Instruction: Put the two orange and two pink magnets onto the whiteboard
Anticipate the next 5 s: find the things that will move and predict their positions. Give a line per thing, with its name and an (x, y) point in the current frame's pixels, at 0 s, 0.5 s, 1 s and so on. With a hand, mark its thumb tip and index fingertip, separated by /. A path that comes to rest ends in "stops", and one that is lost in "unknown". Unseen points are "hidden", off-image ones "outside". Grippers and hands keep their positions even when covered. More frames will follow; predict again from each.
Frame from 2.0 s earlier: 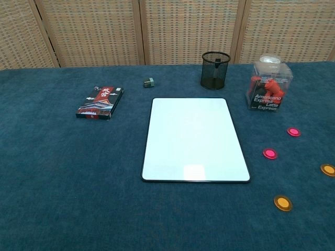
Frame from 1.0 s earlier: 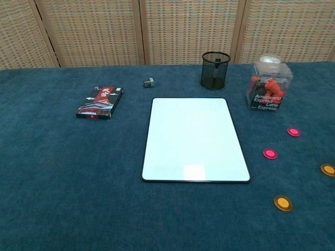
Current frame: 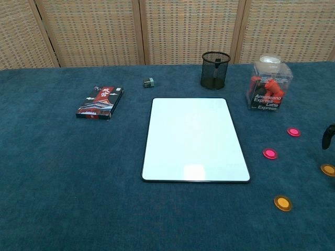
orange round magnet: (329, 170) (329, 170) (329, 170) (329, 170) (330, 170) (319, 164) (276, 146) (213, 145) (190, 160) stops
grey five-fingered robot hand: (334, 170)/(325, 148) (334, 174)/(323, 154) (332, 177)/(319, 157) (331, 179)/(319, 161) (334, 179)/(324, 164) (322, 172)/(315, 157) (278, 155)/(271, 139) (218, 150)/(207, 130) (213, 159)/(194, 130) (262, 189)/(241, 163) (288, 215)/(266, 188)

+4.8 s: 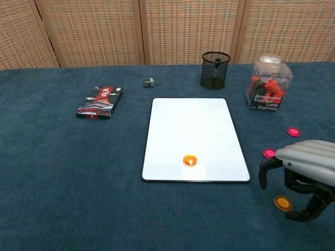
orange round magnet: (283, 203) (283, 203) (283, 203) (283, 203) (283, 203) (268, 184) (236, 153) (220, 148) (218, 152) stops
grey five-fingered robot hand: (287, 215)/(263, 188) (291, 215)/(269, 189) (291, 214)/(273, 192) (289, 213)/(274, 195) (289, 213)/(276, 196) (273, 194)/(263, 177) (239, 162)/(233, 146) (226, 153)/(216, 132) (246, 151)/(235, 130) (274, 149)/(264, 134) (276, 157)/(266, 141)

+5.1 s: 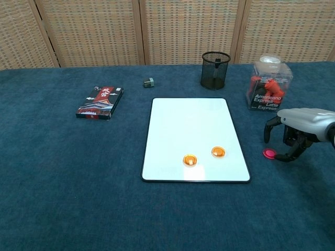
pink round magnet: (270, 153) (270, 153) (270, 153) (271, 155) (259, 145) (214, 133) (179, 138) (171, 146) stops
grey five-fingered robot hand: (276, 157)/(266, 142) (272, 160)/(262, 145) (272, 163)/(263, 148) (273, 163)/(267, 149) (262, 153)/(256, 139) (217, 140)/(212, 127) (181, 145)/(178, 133) (189, 137)/(184, 122) (246, 120)/(242, 106) (275, 131)/(269, 118) (289, 136)/(283, 123)

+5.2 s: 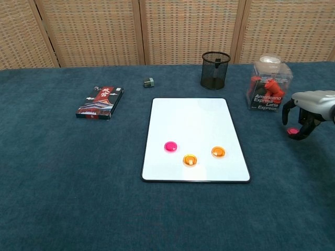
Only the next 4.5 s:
pink round magnet: (294, 132) (294, 132) (293, 133) (278, 128) (241, 116) (208, 131) (201, 134) stops
grey five-fingered robot hand: (291, 136)/(285, 124) (294, 138)/(289, 127) (296, 139)/(293, 128) (280, 134)/(277, 123) (243, 122)/(241, 111) (210, 137)/(209, 125) (203, 141)/(202, 129) (205, 137)/(196, 116) (227, 120)/(217, 94) (330, 110)/(328, 83)

